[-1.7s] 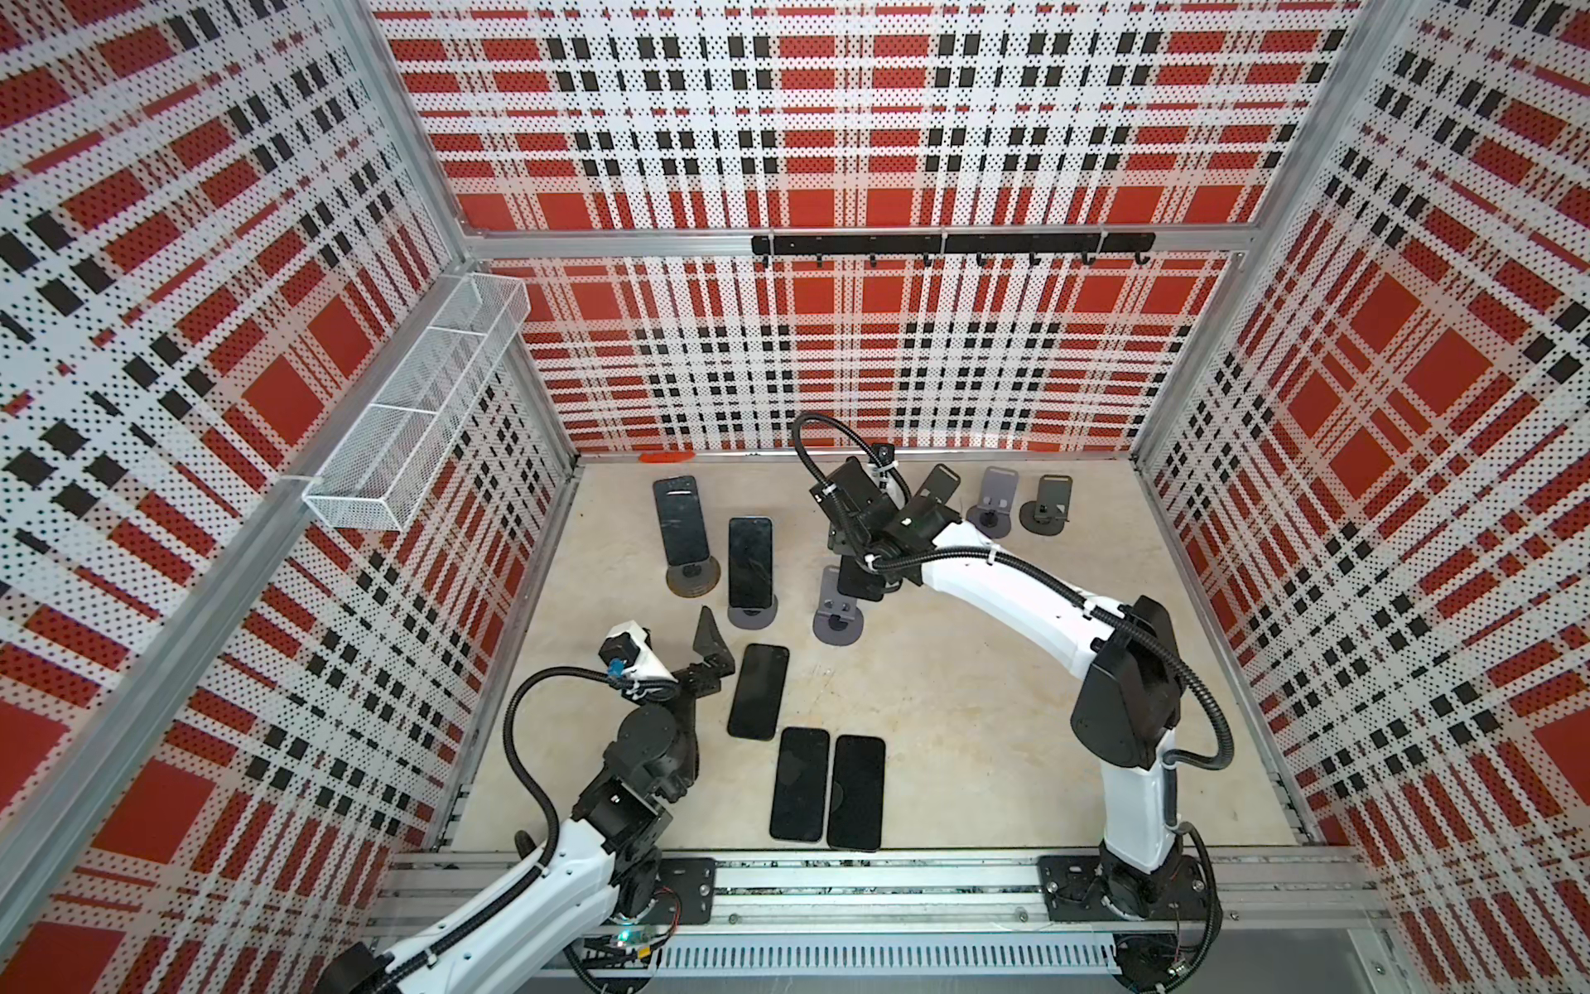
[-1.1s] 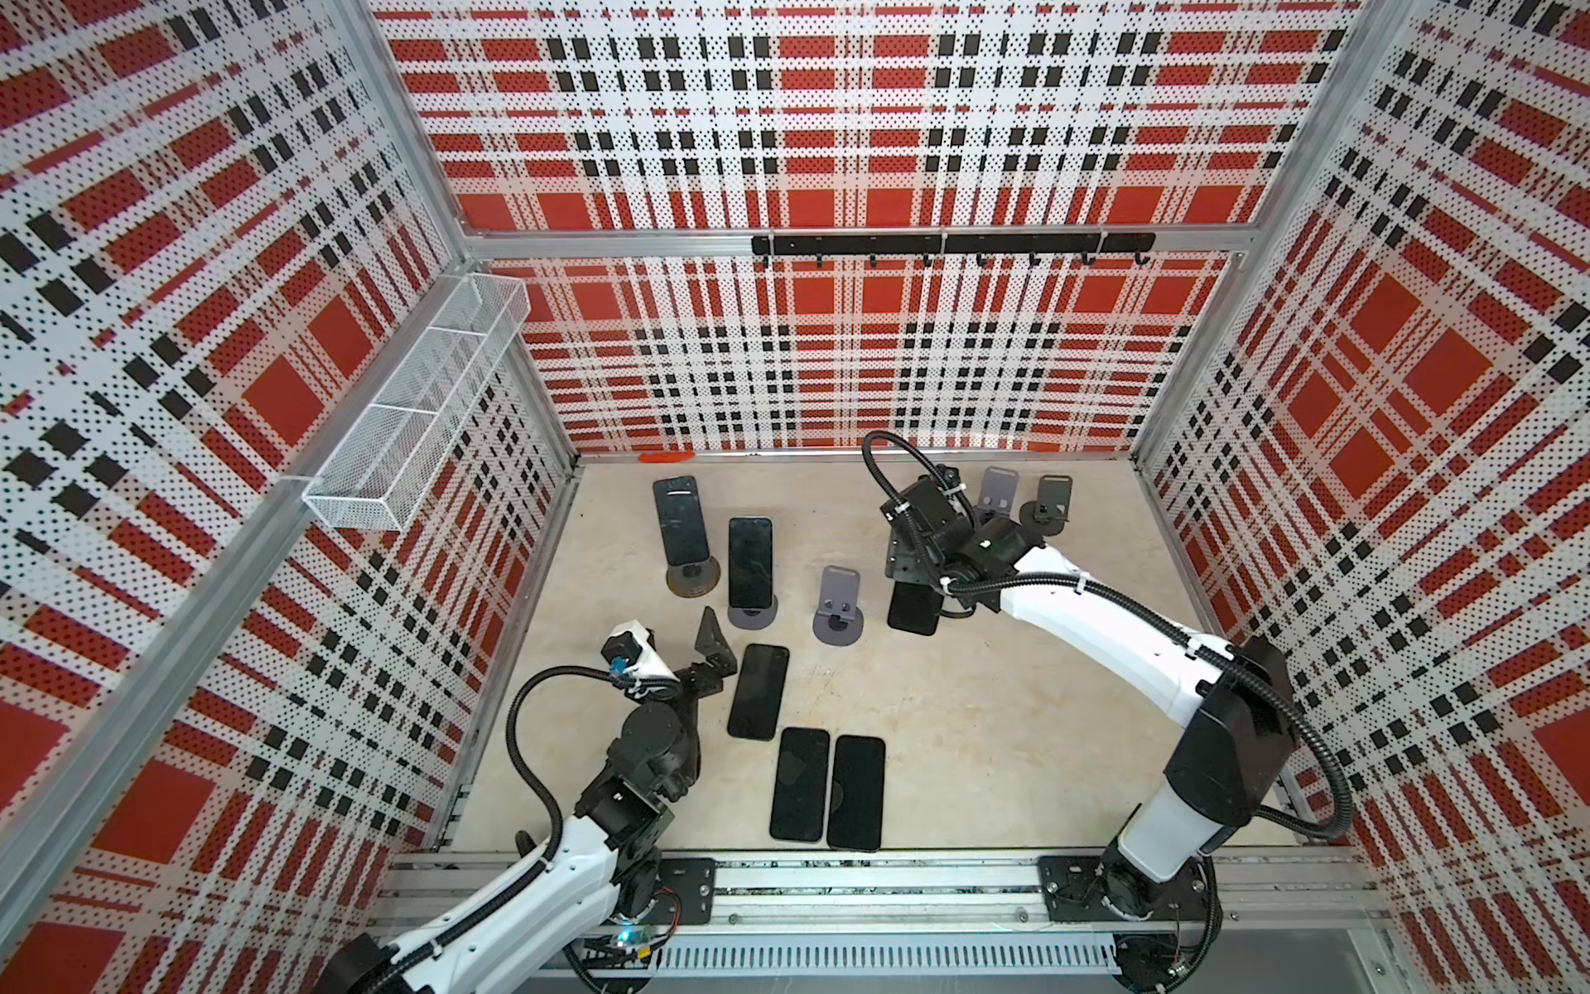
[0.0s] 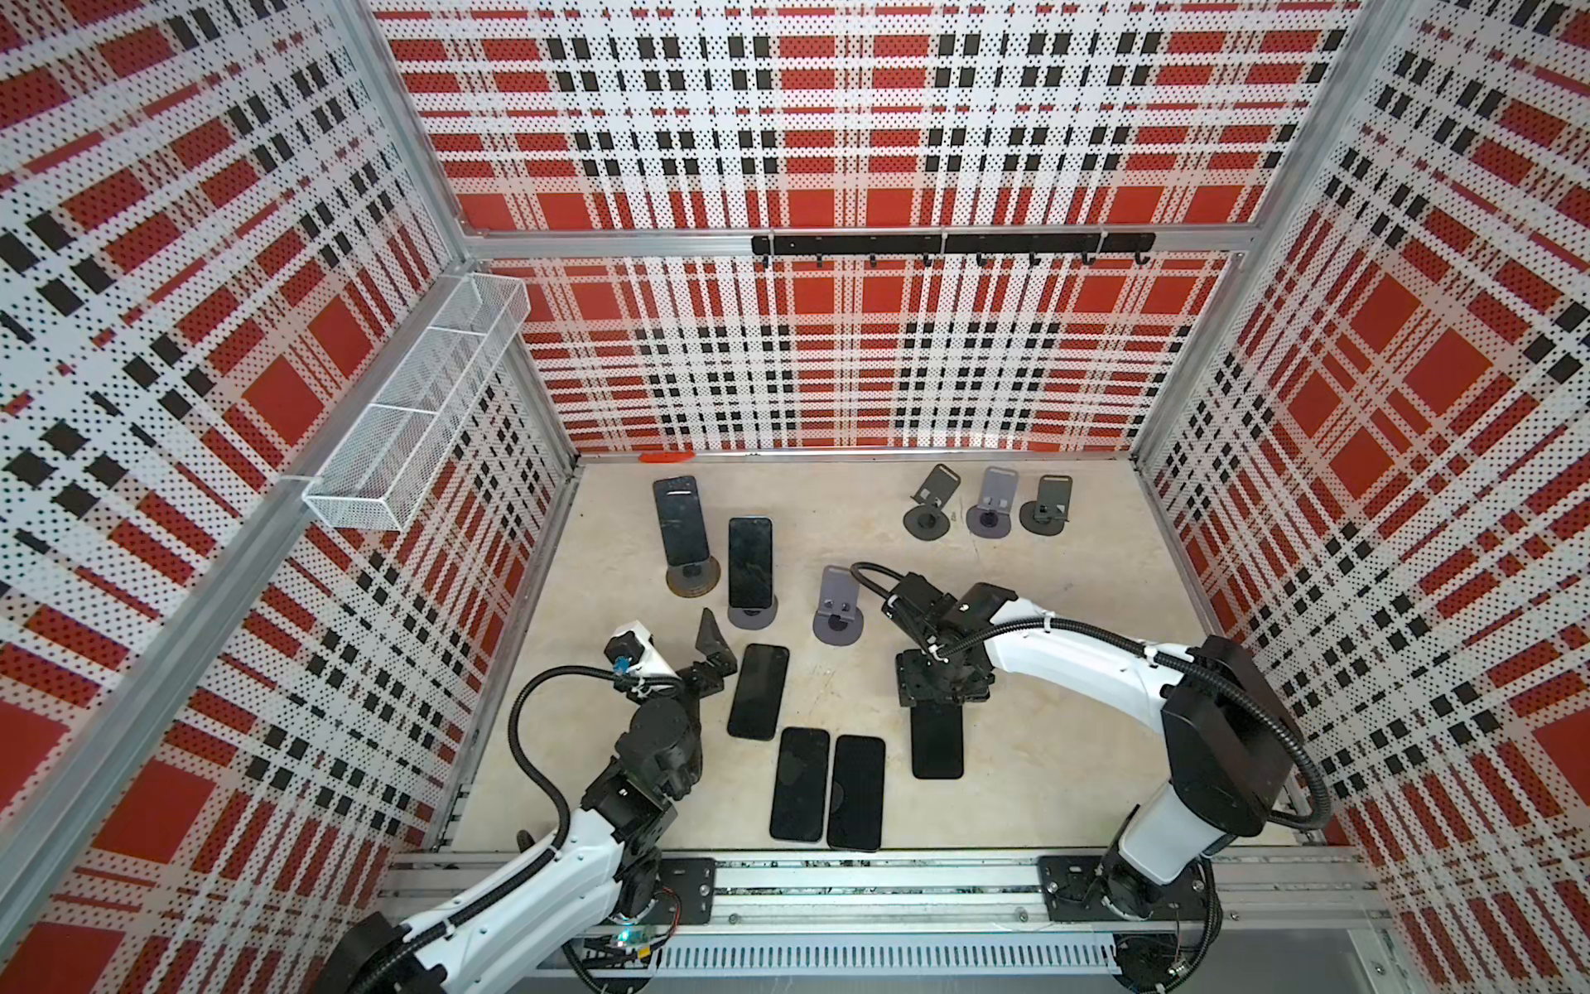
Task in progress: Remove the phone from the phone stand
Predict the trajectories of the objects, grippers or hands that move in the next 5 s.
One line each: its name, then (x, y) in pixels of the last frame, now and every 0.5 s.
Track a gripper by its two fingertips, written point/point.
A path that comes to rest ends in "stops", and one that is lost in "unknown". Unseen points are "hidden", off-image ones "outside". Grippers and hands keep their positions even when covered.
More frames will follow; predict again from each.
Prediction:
black smartphone: (937, 728) (934, 766) (932, 781) stops
robot's right gripper: (906, 696)/(954, 694) (903, 730)/(951, 729) (902, 748)/(950, 748) (902, 748)/(951, 749) (903, 746)/(951, 748) (902, 746)/(950, 749) (901, 746)/(951, 749) (900, 746)/(951, 749) (899, 746)/(951, 749) (895, 745)/(952, 748) (879, 670)/(941, 677)

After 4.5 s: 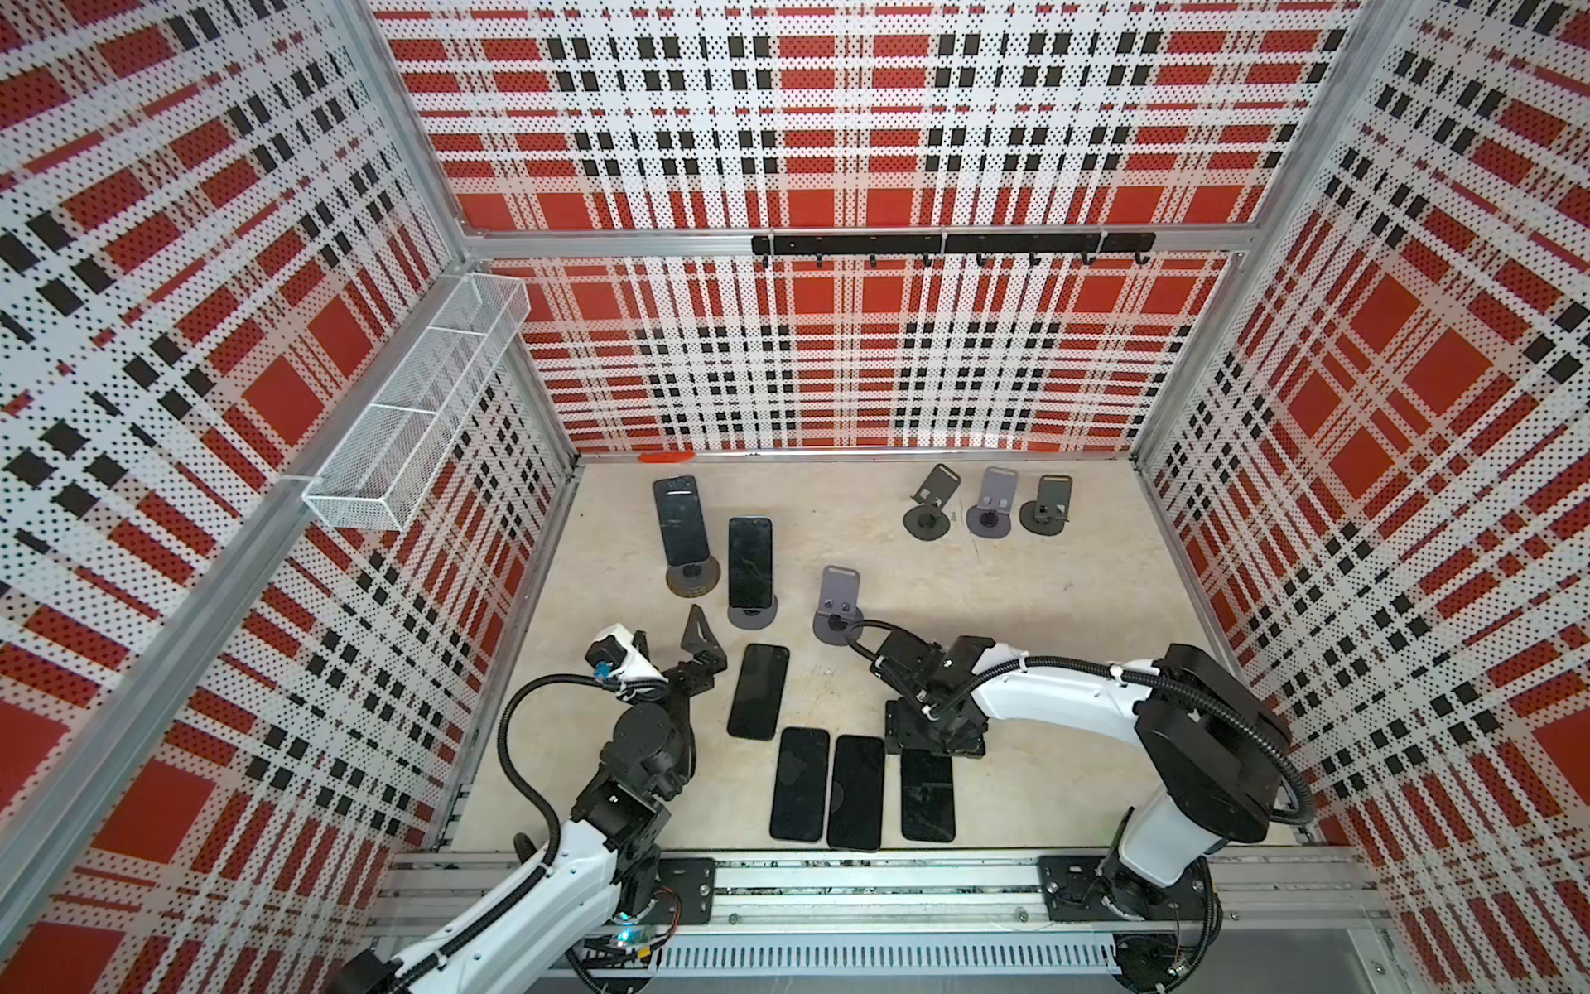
gray phone stand: (837, 606) (837, 606) (837, 606) (837, 606) (837, 606) (845, 609) (852, 611) (890, 582) (928, 553) (959, 531) (961, 537)
robot's right gripper: (895, 745)/(952, 748) (879, 670)/(941, 677) (821, 585)/(877, 594) (807, 578)/(860, 589) (817, 573)/(868, 585) (831, 582)/(867, 590) (841, 581)/(876, 588) (894, 532)/(926, 544) (957, 504)/(987, 519) stops

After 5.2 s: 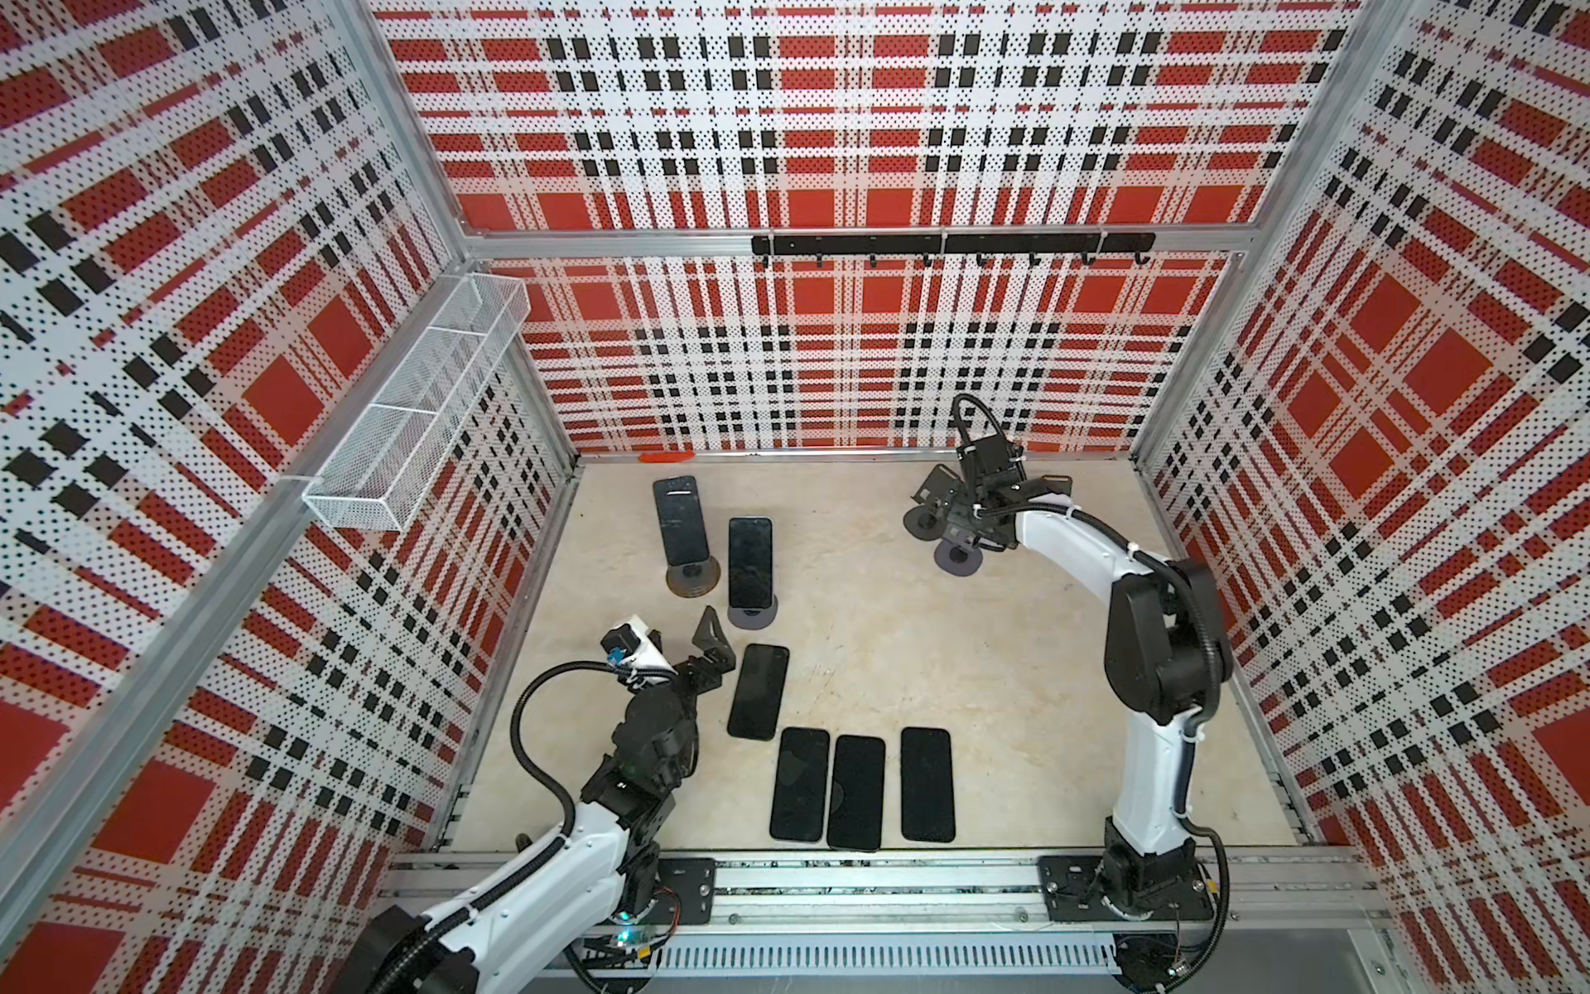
robot's left gripper: (656, 633)/(710, 610) (672, 602)/(728, 583) (687, 513)/(750, 489) (714, 527)/(776, 517) (732, 525)/(791, 524) (729, 518)/(788, 517) (725, 518)/(784, 517) (722, 522)/(781, 523) (732, 535)/(784, 536) stops
robot's right gripper: (955, 503)/(1001, 524) (988, 511)/(1044, 532) (993, 588)/(1051, 599) (988, 577)/(1044, 589) (1002, 578)/(1061, 595) stops

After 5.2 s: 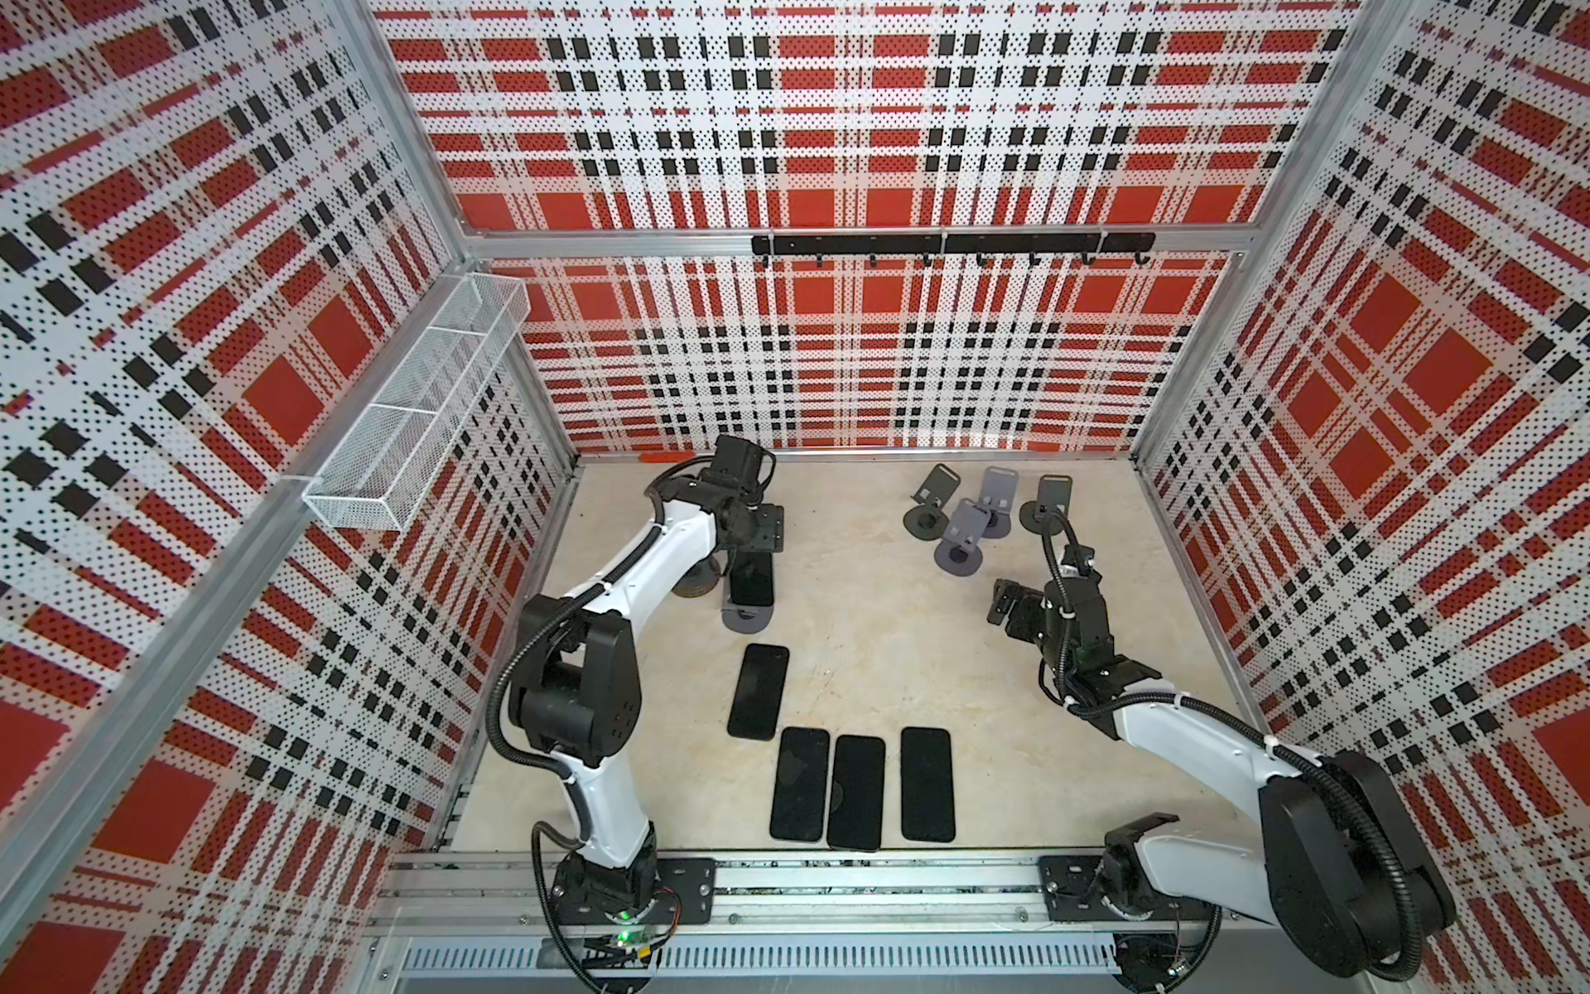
black smartphone: (750, 559) (790, 577) (841, 614) (846, 648) (837, 664) stops
robot's left gripper: (733, 536)/(777, 534) (808, 534)/(854, 539) (836, 577)/(880, 587) (838, 610)/(880, 624) (833, 628)/(875, 643) stops

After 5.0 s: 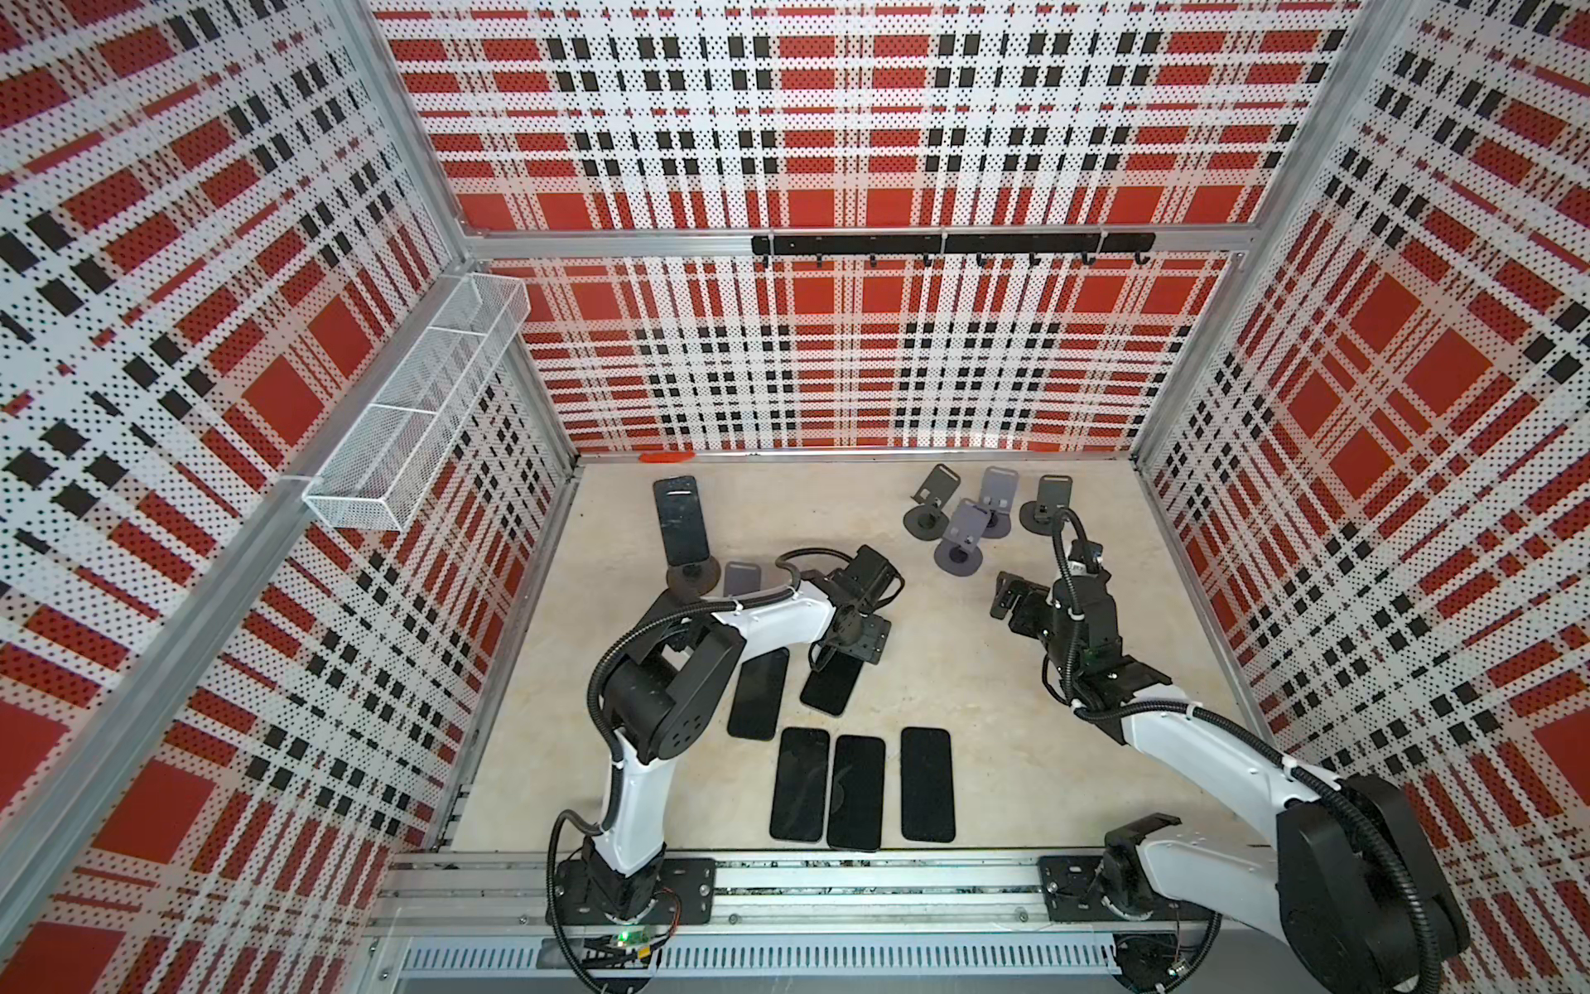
robot's left gripper: (832, 633)/(876, 647) (830, 616)/(877, 630) (771, 538)/(829, 541) (706, 564)/(766, 553) (710, 569)/(770, 564) (726, 574)/(774, 572) (740, 551)/(778, 547) (723, 572)/(780, 569) (726, 588)/(776, 582) (730, 573)/(786, 575) (737, 564)/(790, 581)

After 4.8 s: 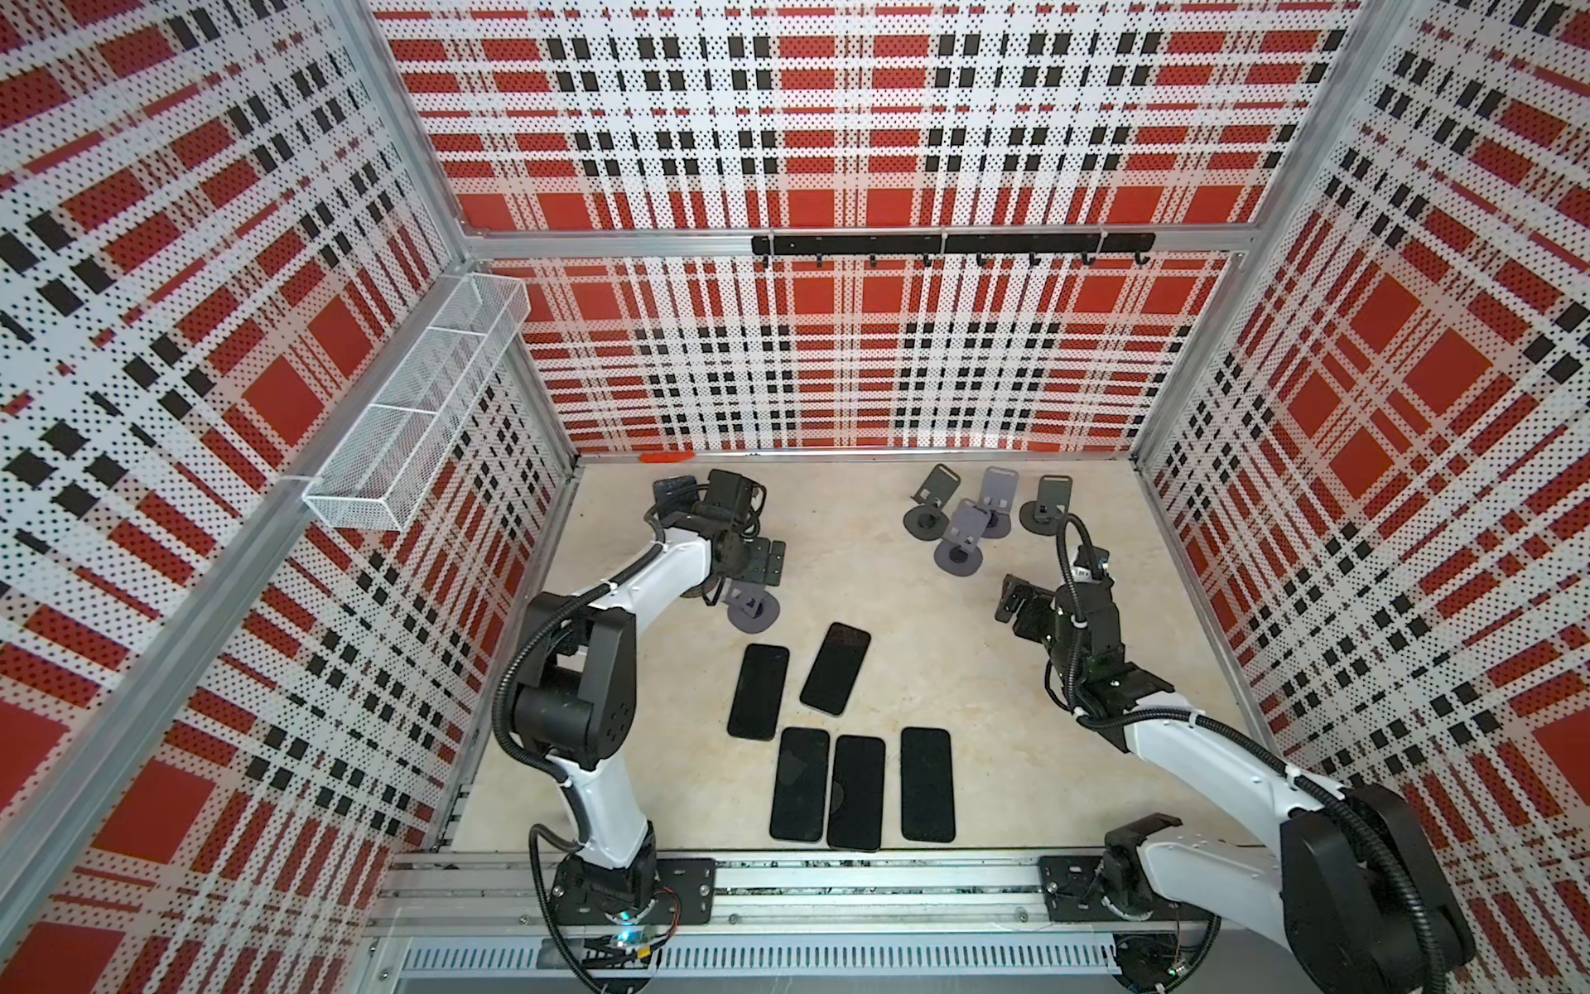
gray phone stand: (753, 596) (753, 596) (753, 596) (765, 572) (780, 534) (783, 529) (760, 539) stops
robot's left gripper: (725, 560)/(780, 568) (732, 577)/(783, 597) (737, 576)/(772, 590) (746, 566)/(777, 575) (758, 524)/(791, 522) (758, 515)/(791, 511) (740, 517)/(776, 514) (743, 502)/(777, 497) (728, 452)/(779, 445) (679, 450)/(737, 439) (618, 469)/(684, 446)

